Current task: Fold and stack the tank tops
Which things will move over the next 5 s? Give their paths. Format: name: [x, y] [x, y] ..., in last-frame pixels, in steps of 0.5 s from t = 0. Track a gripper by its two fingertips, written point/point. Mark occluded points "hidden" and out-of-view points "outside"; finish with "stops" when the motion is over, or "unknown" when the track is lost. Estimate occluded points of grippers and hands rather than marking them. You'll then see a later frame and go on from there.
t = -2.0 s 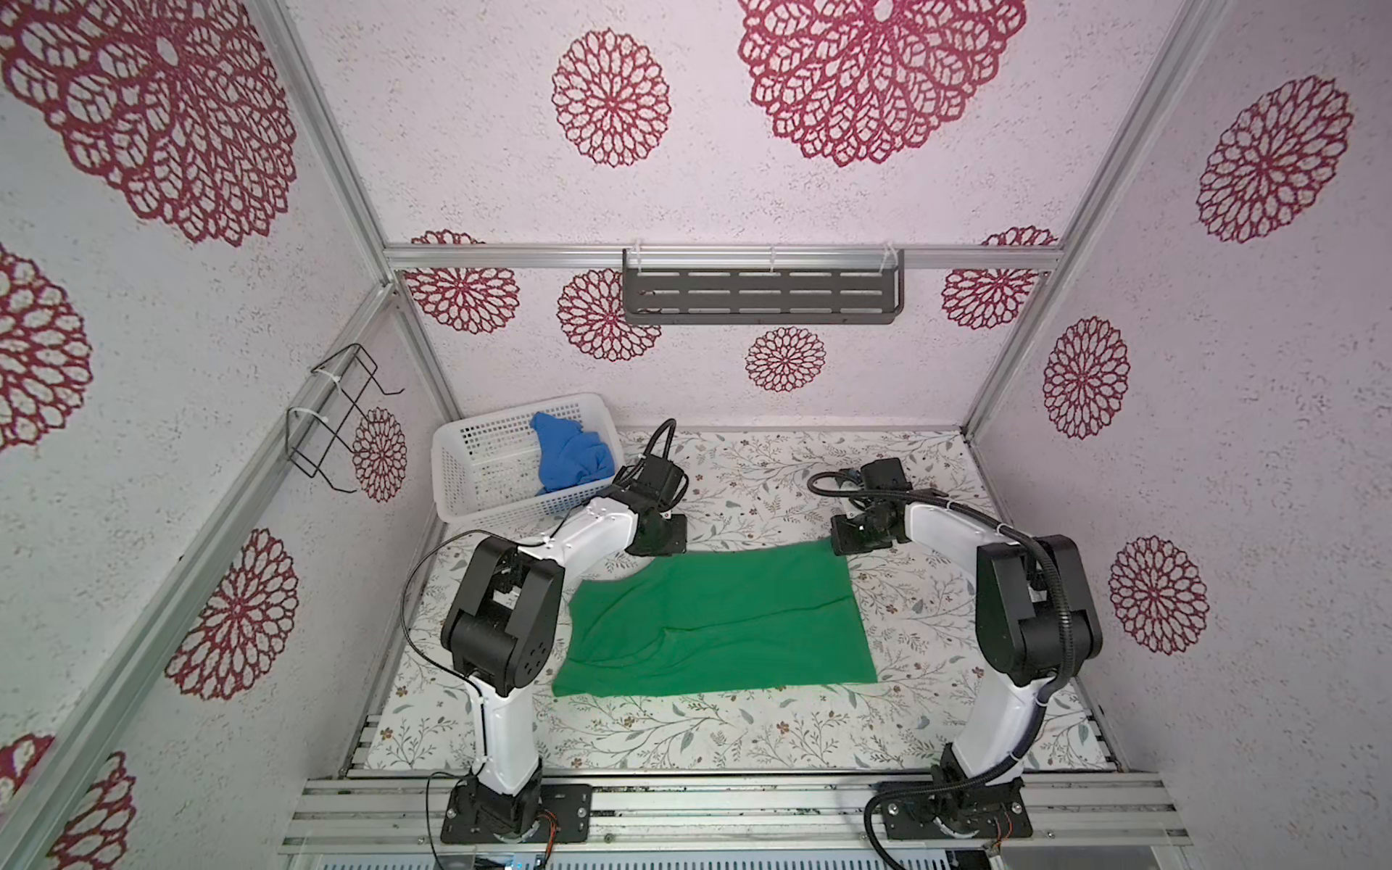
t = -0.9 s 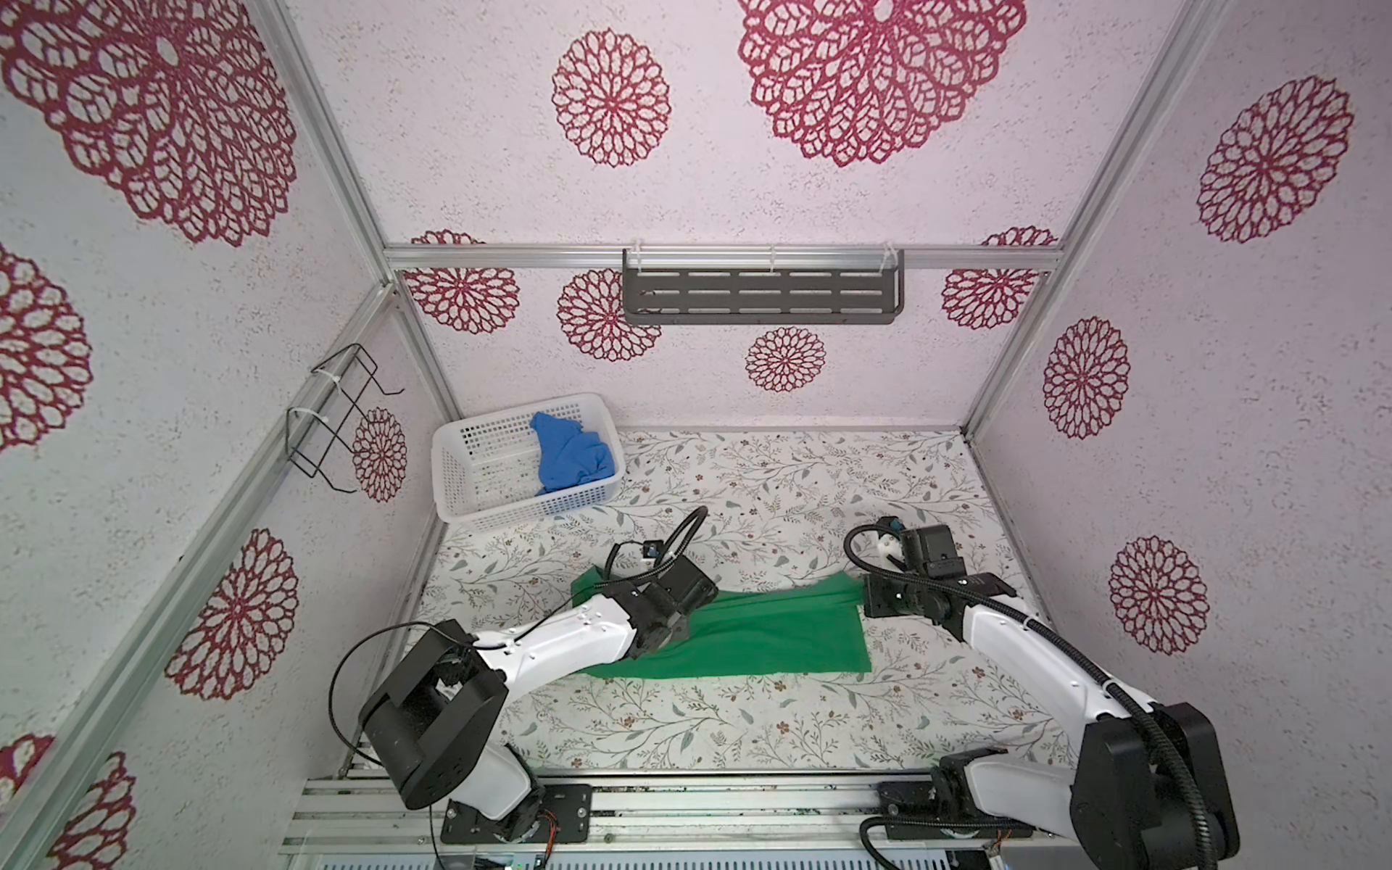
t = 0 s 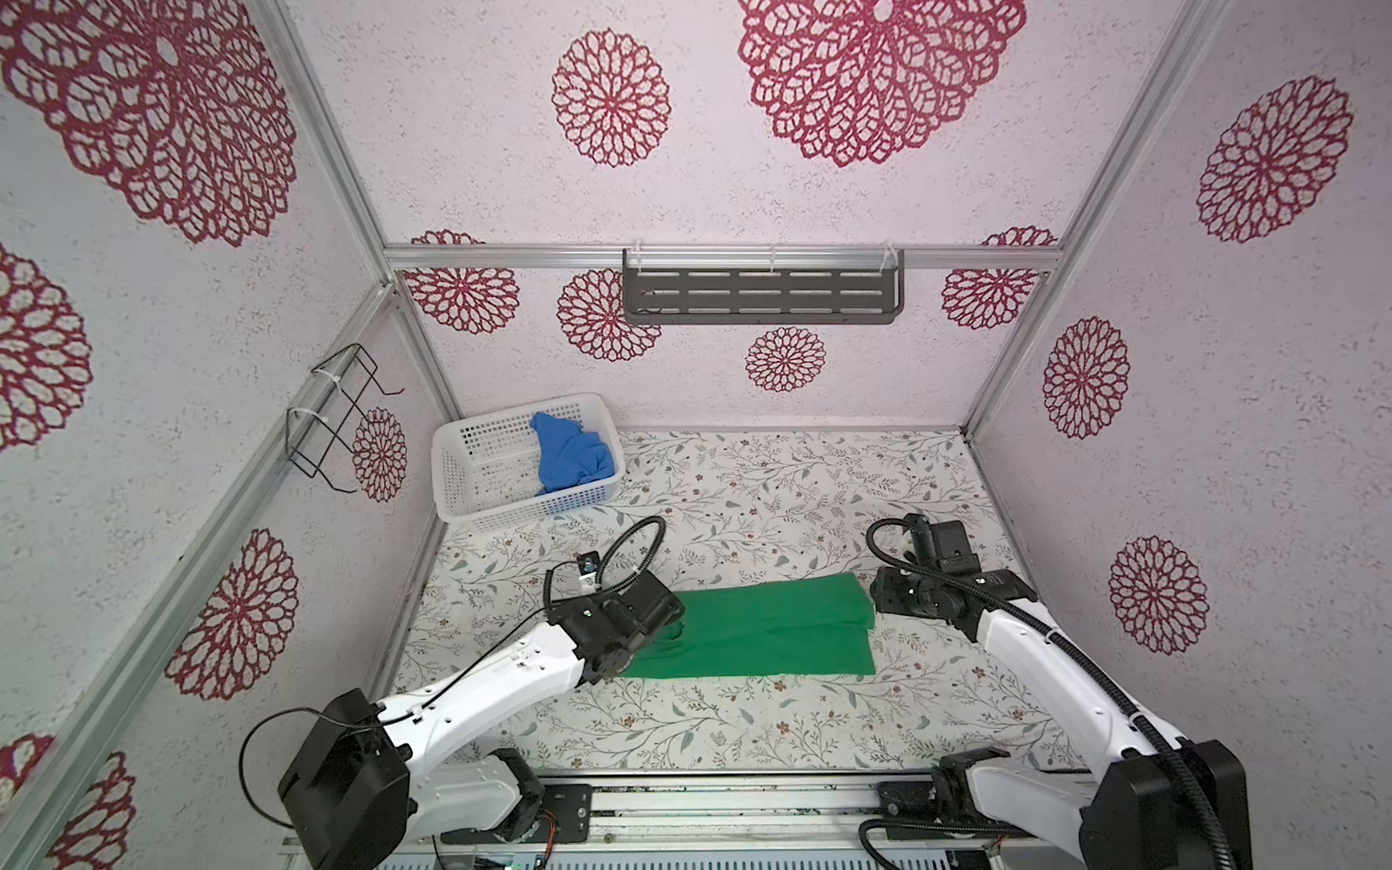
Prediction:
robot's left gripper: [596, 630]/[626, 619] [572, 648]/[599, 637] [591, 633]/[593, 632] [575, 613]/[577, 612] [557, 625]/[579, 618] [610, 615]/[638, 606] [663, 632]/[676, 628] [663, 630]/[665, 629] [627, 649]/[660, 643] [625, 623]/[650, 616] [611, 619]/[640, 610]
robot's right gripper: [870, 590]/[896, 594] [865, 599]/[884, 604] [859, 607]/[871, 611] [865, 610]/[866, 610] [858, 638]/[860, 638] [854, 631]/[855, 631] [855, 631]/[856, 631] [856, 632]/[857, 632] [858, 616]/[882, 622] [820, 609]/[833, 611] [847, 596]/[876, 602]

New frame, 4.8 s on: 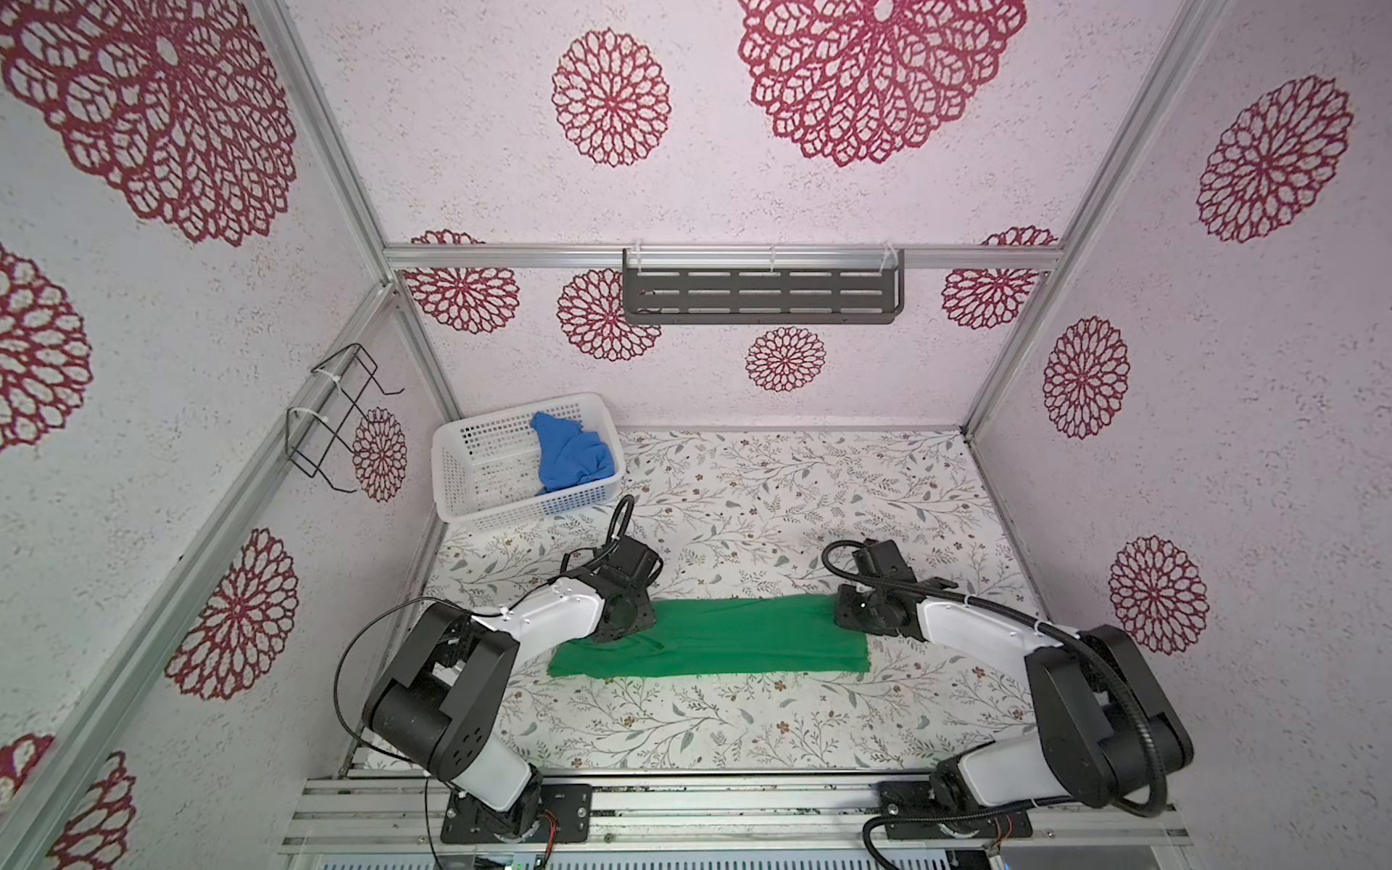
green tank top: [711, 637] [711, 637] [710, 630] [730, 609] [746, 610] [753, 615] [757, 616] [735, 592] stops
robot's left gripper: [616, 624]/[640, 616] [585, 612]/[613, 602] [579, 636]/[597, 628] [632, 539]/[650, 534] [668, 502]/[700, 501] [667, 538]/[695, 535] [698, 540]/[720, 535] [712, 521]/[738, 517] [679, 492]/[717, 487] [688, 682]/[723, 666] [702, 706]/[728, 687]
robot's right gripper: [839, 611]/[853, 615] [839, 568]/[875, 571] [824, 619]/[834, 619] [810, 661]/[823, 662] [802, 620]/[828, 618] [788, 629]/[801, 627] [789, 652]/[799, 651] [719, 663]/[744, 663] [776, 640]/[800, 643] [784, 682]/[802, 685] [793, 698]/[813, 702]

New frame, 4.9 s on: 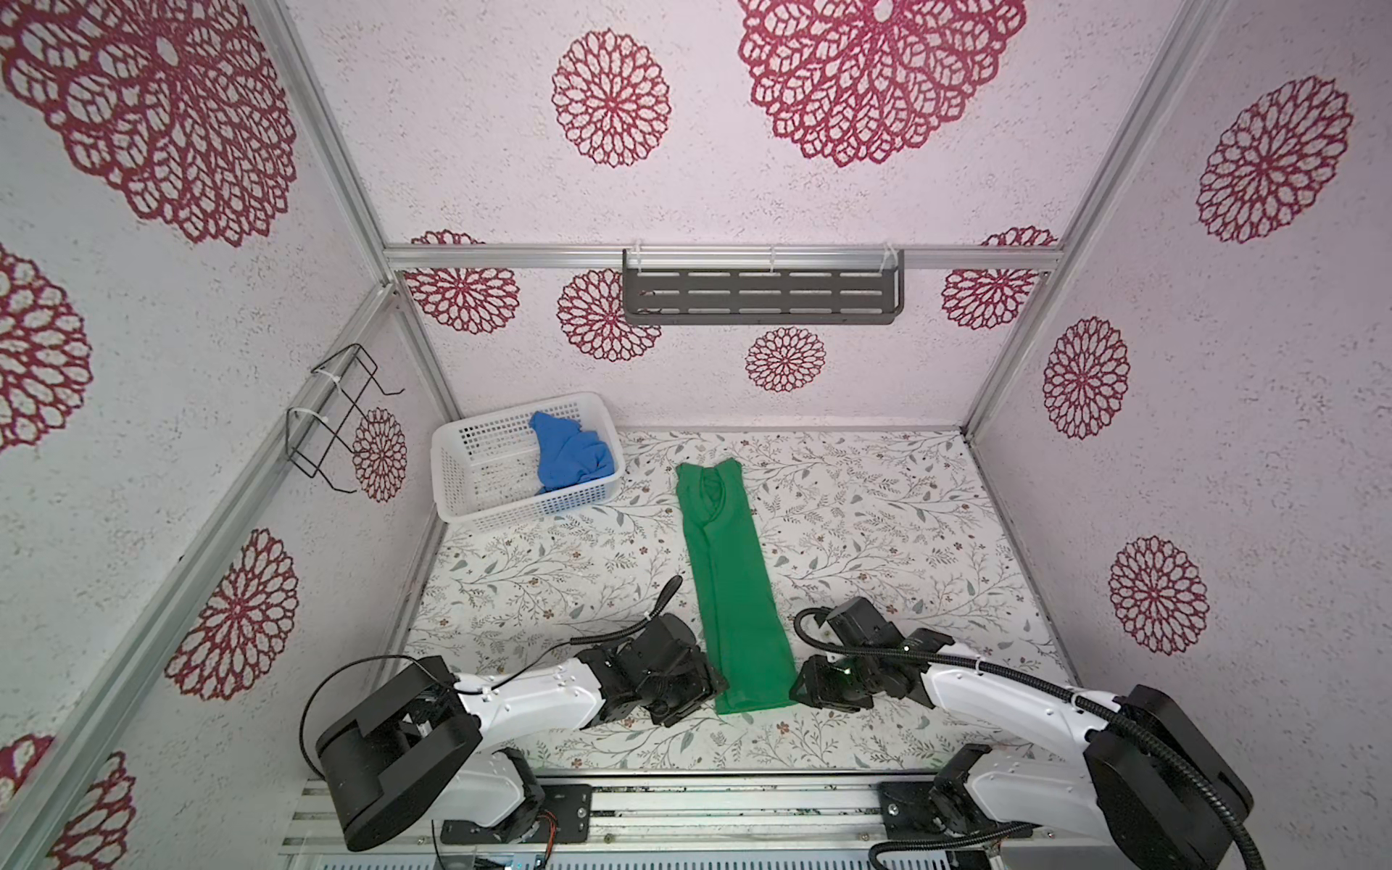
green tank top: [735, 589] [735, 589] [732, 595] [726, 586] [719, 562] [718, 548] stops
robot's left gripper: [700, 706]/[727, 687] [720, 706]/[738, 692] [726, 708]/[731, 704] [712, 705]/[715, 703] [685, 615]/[688, 614] [683, 557]/[686, 556] [666, 518]/[685, 510] [677, 548]/[693, 541] [681, 506]/[696, 499] [706, 547]/[722, 541] [679, 583]/[697, 575]
robot's right gripper: [791, 696]/[810, 699] [793, 697]/[810, 700] [792, 694]/[802, 696] [789, 693]/[790, 693] [764, 602]/[765, 601] [759, 554]/[760, 554] [744, 506]/[768, 504] [759, 534]/[772, 533] [734, 517]/[742, 517] [737, 530]/[744, 530] [767, 576]/[772, 577]

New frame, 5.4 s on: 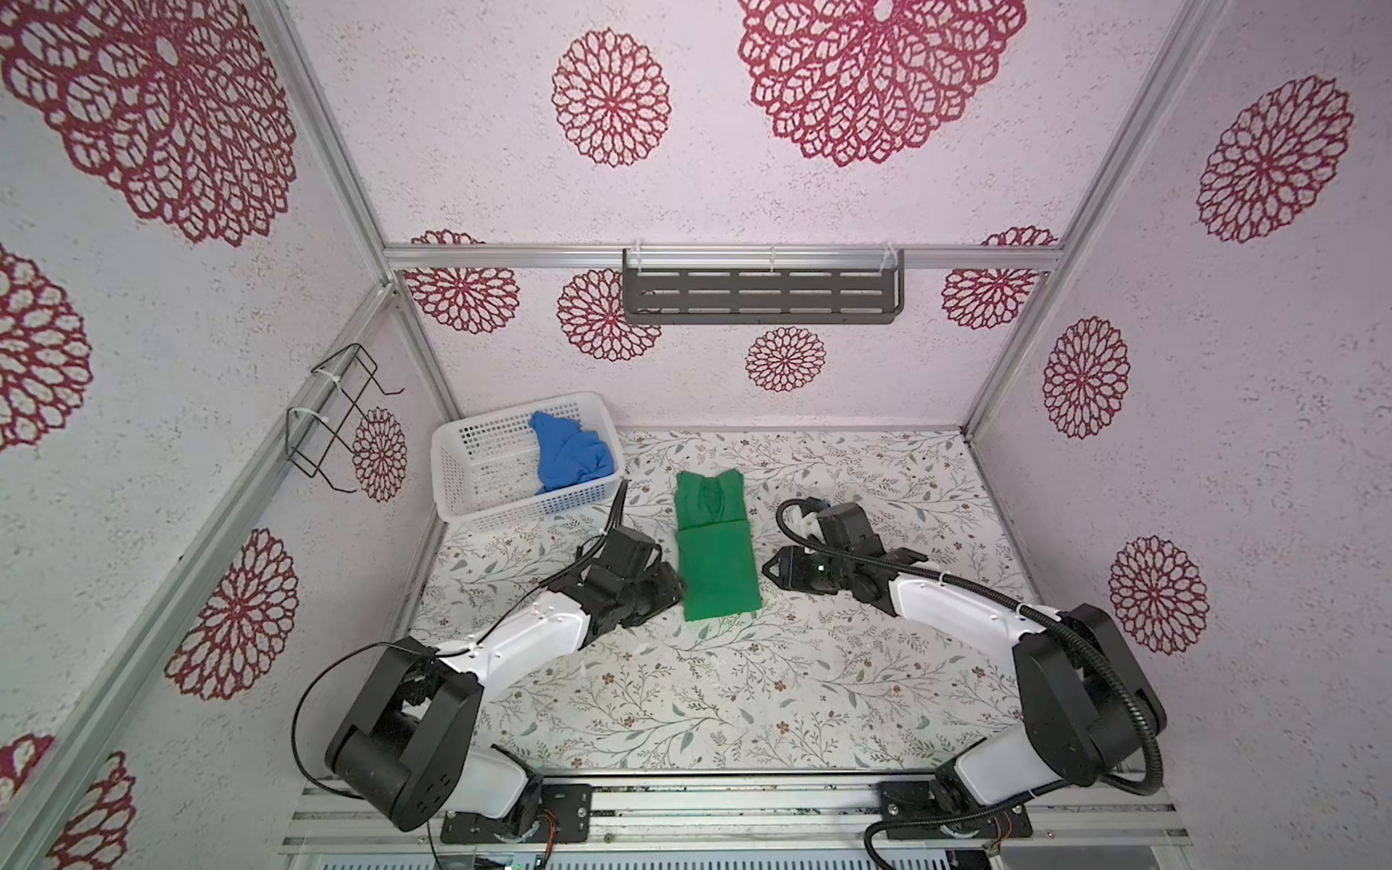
green tank top: [716, 546] [716, 544] [716, 544] [716, 544] [716, 546] [718, 562] [724, 576] [726, 562] [725, 555] [723, 547] [722, 542]
robot's left gripper: [663, 601]/[687, 586] [679, 644]/[699, 623] [691, 627]/[703, 610] [689, 622]/[697, 610] [691, 618]/[692, 617] [690, 641]/[692, 640] [689, 631]/[691, 630] [682, 576]/[683, 575] [680, 527]/[682, 526] [685, 518]/[686, 517] [656, 495]/[677, 485]
robot's right gripper: [764, 570]/[782, 573] [751, 609]/[768, 616] [749, 612]/[766, 619] [749, 608]/[760, 614] [754, 611]/[755, 612] [756, 630]/[757, 631] [769, 644]/[770, 644] [768, 581]/[769, 581] [763, 538]/[764, 538] [759, 527]/[760, 527] [768, 509]/[780, 510]

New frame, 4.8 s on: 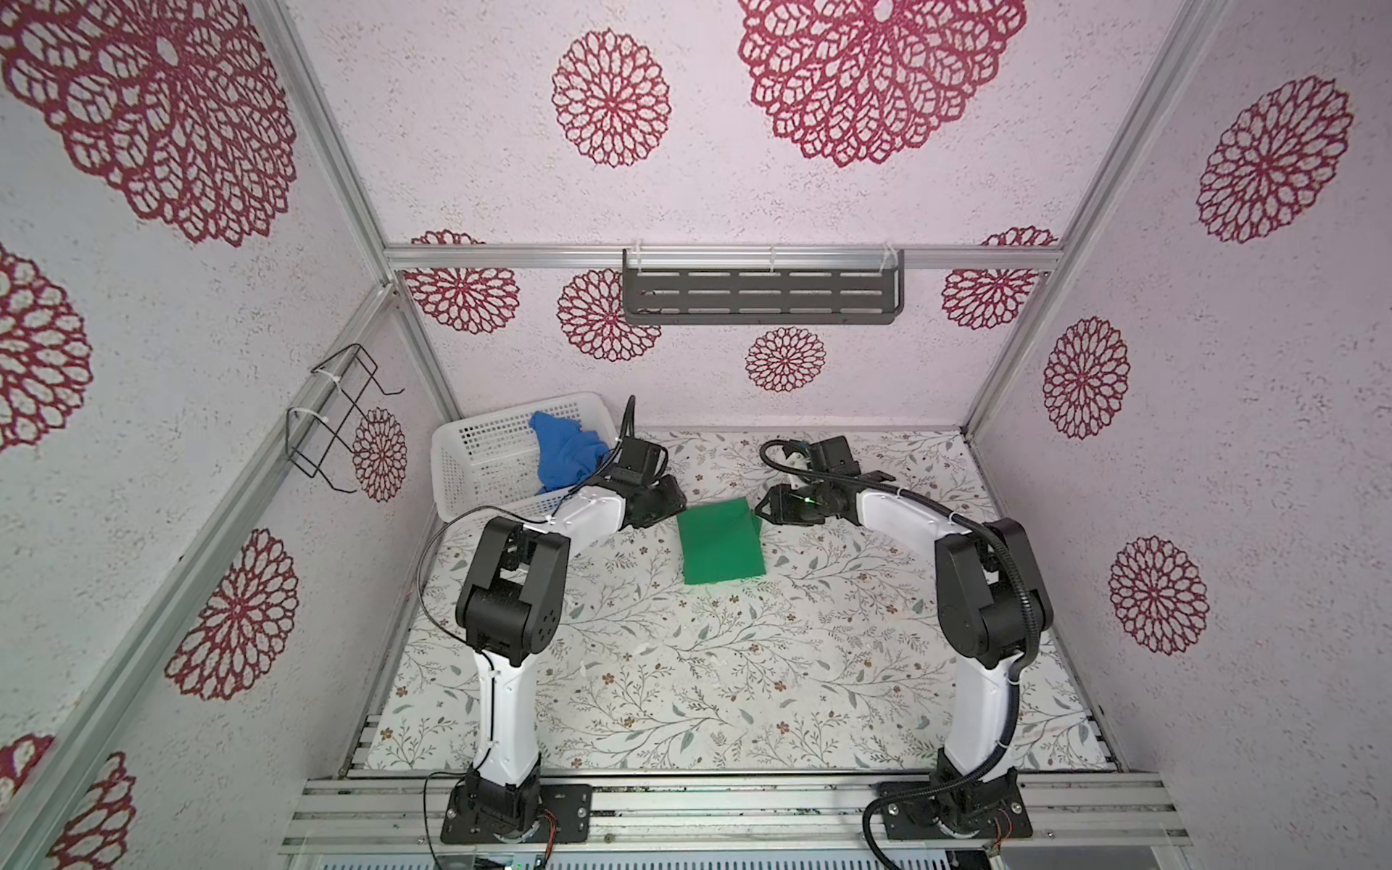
green tank top: [722, 542] [722, 542] [731, 568] [733, 613] stops
robot's left gripper: [664, 508]/[685, 498] [684, 525]/[701, 517] [689, 579]/[705, 572] [664, 589]/[682, 579] [688, 564]/[707, 556] [696, 570]/[703, 567] [682, 565]/[698, 557] [694, 568]/[695, 567] [706, 566]/[707, 565] [678, 556]/[703, 546] [702, 640]/[718, 633]
robot's right gripper: [758, 509]/[774, 511] [736, 515]/[742, 516] [759, 578]/[763, 579] [770, 581]/[787, 581] [753, 571]/[773, 570] [750, 570]/[756, 570] [751, 568]/[753, 568] [750, 566]/[752, 566] [770, 582]/[772, 582] [775, 560]/[796, 562] [761, 631]/[768, 633]

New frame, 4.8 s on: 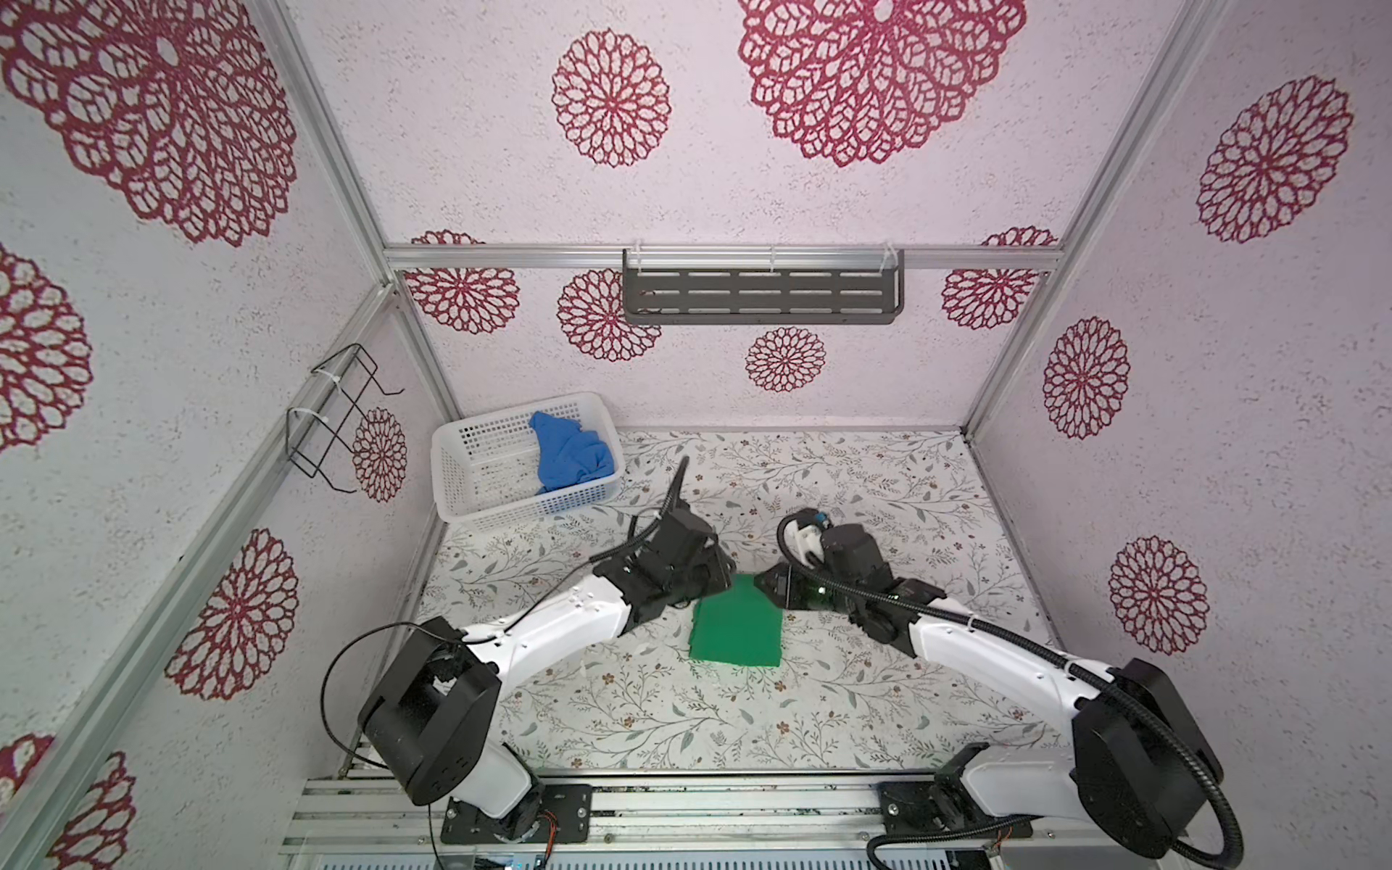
green tank top: [737, 618] [735, 620] [735, 620] [737, 617] [738, 615] [777, 589] [870, 529] [913, 501] stops
robot's left gripper: [715, 571]/[732, 565] [695, 637]/[710, 628] [686, 622]/[704, 613] [646, 619]/[666, 607] [605, 619]/[626, 607] [590, 631]/[611, 618] [570, 636]/[592, 622] [562, 641]/[584, 627] [548, 574]/[586, 554] [522, 469]/[567, 450] [556, 470]/[593, 453]
robot's right gripper: [756, 580]/[767, 580] [761, 633]/[768, 635] [731, 619]/[738, 619] [731, 615]/[753, 616] [733, 632]/[756, 629] [772, 583]/[792, 581] [883, 527]/[899, 525] [919, 500]/[938, 499] [904, 461]/[959, 459] [824, 549]/[870, 546] [821, 583]/[869, 580]

